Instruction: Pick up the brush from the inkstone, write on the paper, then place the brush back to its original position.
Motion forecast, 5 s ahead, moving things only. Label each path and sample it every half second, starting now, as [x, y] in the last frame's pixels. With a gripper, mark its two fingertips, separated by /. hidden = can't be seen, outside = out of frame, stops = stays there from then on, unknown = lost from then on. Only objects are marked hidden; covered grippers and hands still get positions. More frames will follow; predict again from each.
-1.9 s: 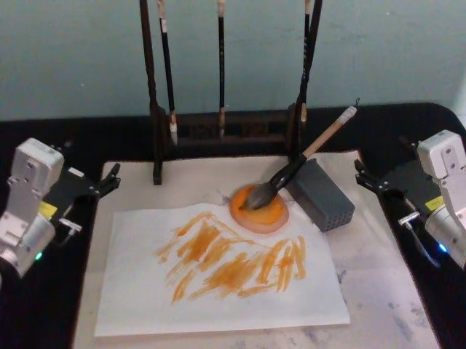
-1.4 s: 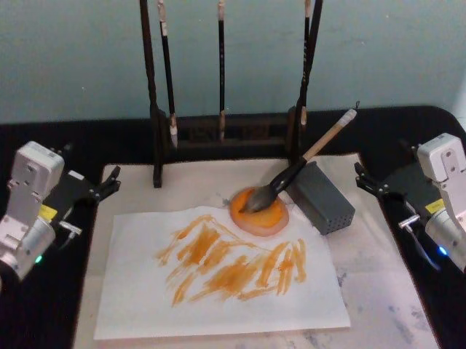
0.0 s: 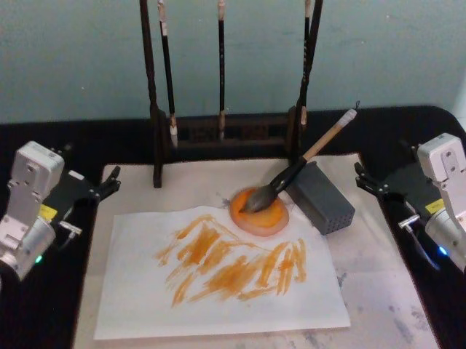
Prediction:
robot's right gripper: [357, 162]/[399, 138] [357, 162]/[399, 138] [352, 159]/[393, 140] [343, 153]/[376, 156] [333, 135]/[360, 148] [320, 128]/[346, 144] [308, 120]/[333, 136] [306, 117]/[331, 132] [307, 117]/[331, 132] [311, 120]/[326, 129] [318, 124]/[322, 127]

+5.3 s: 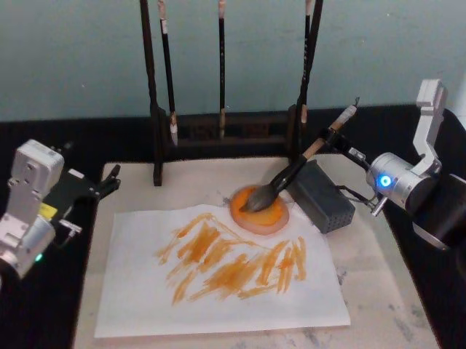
large wooden-handled calligraphy brush: [296, 161] [296, 152] [294, 137] [284, 139] [268, 154] [252, 169] [241, 196] [227, 215] [216, 226] [210, 233] [208, 241]
robot's right gripper: [318, 124]/[322, 127] [314, 115]/[319, 118] [309, 92]/[314, 94] [296, 83]/[302, 82] [269, 100]/[275, 96] [240, 129]/[246, 122] [223, 160]/[228, 152] [208, 181]/[213, 171] [195, 188]/[200, 179] [189, 196]/[194, 186] [186, 207]/[191, 198]

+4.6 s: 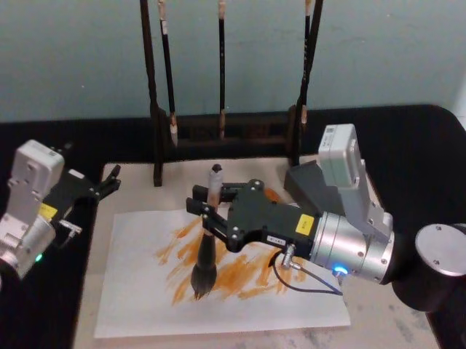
large wooden-handled calligraphy brush: [208, 234] [208, 242] [216, 245] [230, 242] [244, 234] [255, 218] [273, 178] [290, 146] [299, 142] [303, 146] [302, 152]
robot's right gripper: [188, 198]/[193, 189] [186, 209]/[191, 199] [195, 213]/[200, 204] [210, 209]/[215, 200] [227, 201]/[232, 192] [235, 185]/[240, 176] [258, 134]/[265, 127] [293, 99]/[299, 97] [314, 97]/[320, 98] [328, 104]/[333, 107] [323, 111]/[328, 115]

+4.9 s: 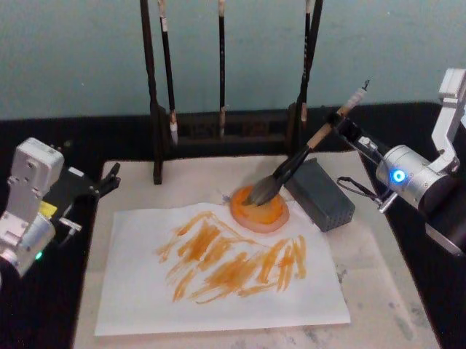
large wooden-handled calligraphy brush: [302, 151] [301, 156] [301, 158] [302, 160] [302, 162] [299, 164] [299, 164] [300, 167] stops
robot's right gripper: [324, 110]/[329, 114] [321, 116]/[326, 120] [323, 119]/[328, 122] [325, 119]/[330, 123] [325, 121]/[329, 125] [322, 123]/[327, 127] [321, 123]/[327, 128] [314, 117]/[332, 132] [312, 115]/[335, 135] [312, 116]/[335, 136] [325, 129]/[349, 148]

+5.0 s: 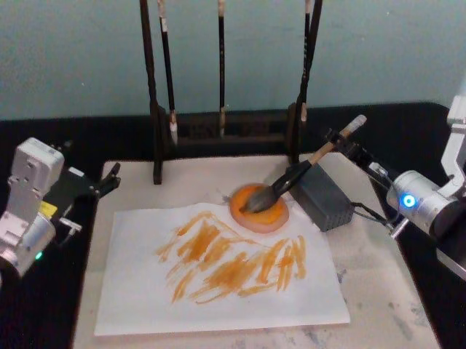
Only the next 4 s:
robot's right gripper: [325, 129]/[349, 148] [331, 134]/[365, 142] [311, 159]/[355, 145] [307, 169]/[351, 152] stops

